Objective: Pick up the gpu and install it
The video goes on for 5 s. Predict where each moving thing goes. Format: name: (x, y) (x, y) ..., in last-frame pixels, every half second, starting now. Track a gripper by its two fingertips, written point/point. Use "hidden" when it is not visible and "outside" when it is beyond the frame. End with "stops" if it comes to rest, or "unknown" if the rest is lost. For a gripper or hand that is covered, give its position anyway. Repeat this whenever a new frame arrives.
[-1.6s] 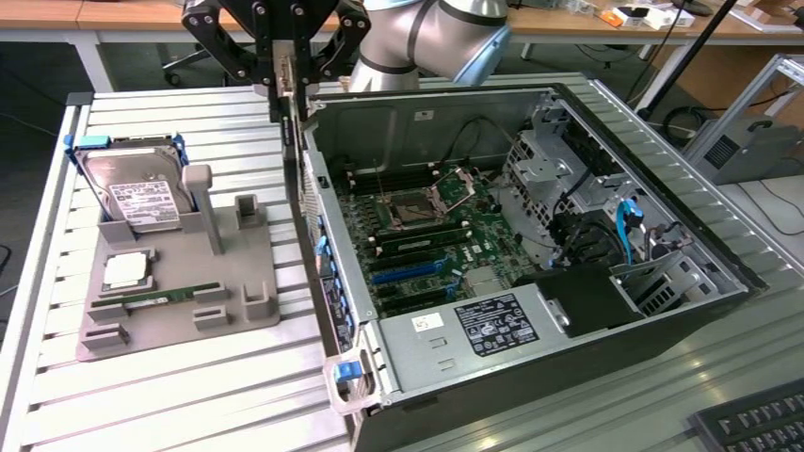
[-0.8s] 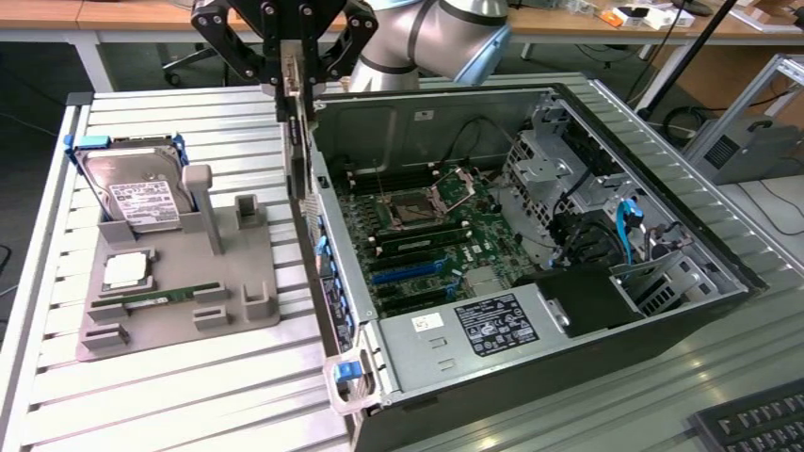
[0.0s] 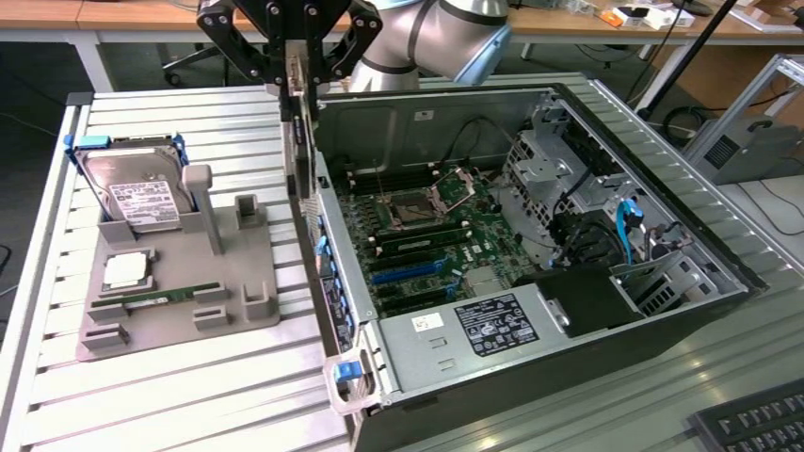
graphics card: (301, 134) (305, 134) (308, 134) (310, 134) (313, 133) (316, 133) (321, 133) (326, 133) (330, 133) stops
gripper: (308, 112)/(289, 112) (310, 112)/(292, 112) (314, 111)/(295, 112) (316, 111)/(298, 112) (319, 111)/(301, 112) (322, 111)/(304, 111) (326, 110)/(308, 111) (330, 110)/(312, 111) (334, 110)/(316, 111) stops

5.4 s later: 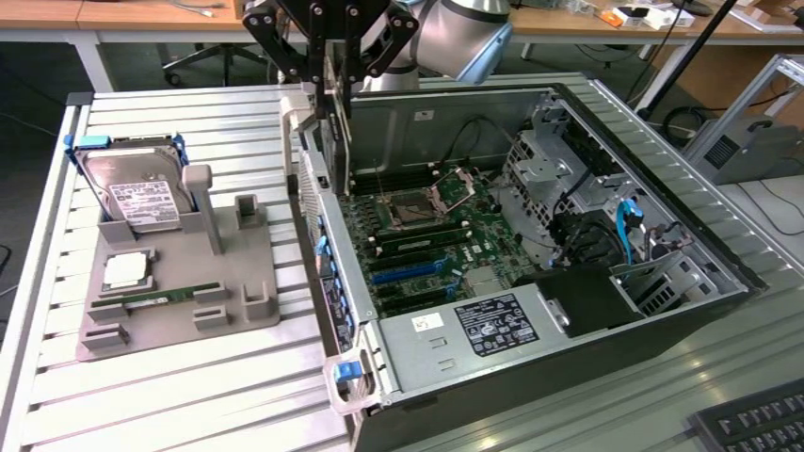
graphics card: (338, 133) (340, 133) (342, 133) (343, 133) (344, 133) (347, 133) (351, 133) (356, 133) (359, 133) (363, 133) (367, 133)
gripper: (341, 109)/(322, 110) (343, 109)/(325, 110) (345, 109)/(327, 110) (347, 109)/(329, 110) (348, 109)/(330, 109) (350, 109)/(332, 109) (354, 108)/(336, 109) (358, 108)/(340, 109) (361, 108)/(344, 108) (365, 108)/(347, 108) (369, 107)/(352, 108)

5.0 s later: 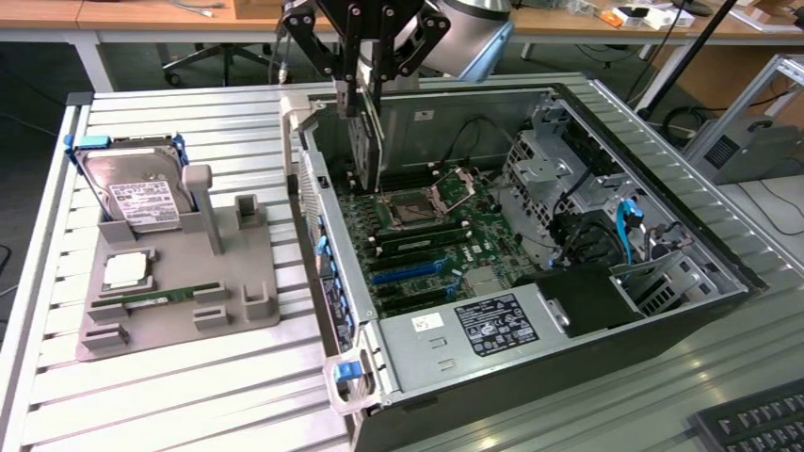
graphics card: (367, 133) (381, 133) (396, 133) (416, 133) (436, 132) (444, 132) (450, 133) (452, 134) (456, 135) (460, 137) (465, 139)
gripper: (369, 107)/(352, 108) (376, 107)/(359, 108) (390, 107)/(373, 108) (420, 111)/(404, 112) (440, 111)/(424, 112) (446, 112)/(431, 112) (452, 112)/(437, 113) (453, 113)/(438, 113) (457, 114)/(442, 115) (462, 117)/(448, 117) (469, 119)/(455, 120)

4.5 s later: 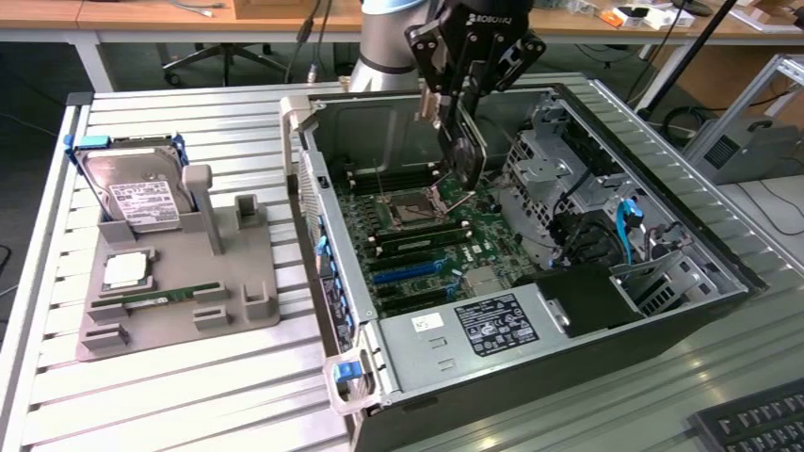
graphics card: (460, 137) (465, 139) (470, 140) (476, 142) (481, 143) (485, 144) (488, 145) (492, 146) stops
gripper: (462, 117)/(448, 117) (469, 119)/(455, 120) (478, 121)/(464, 122) (484, 123)/(470, 123) (488, 124)/(475, 125) (494, 125)/(480, 126) (497, 126)/(484, 127) (501, 128)/(488, 128) stops

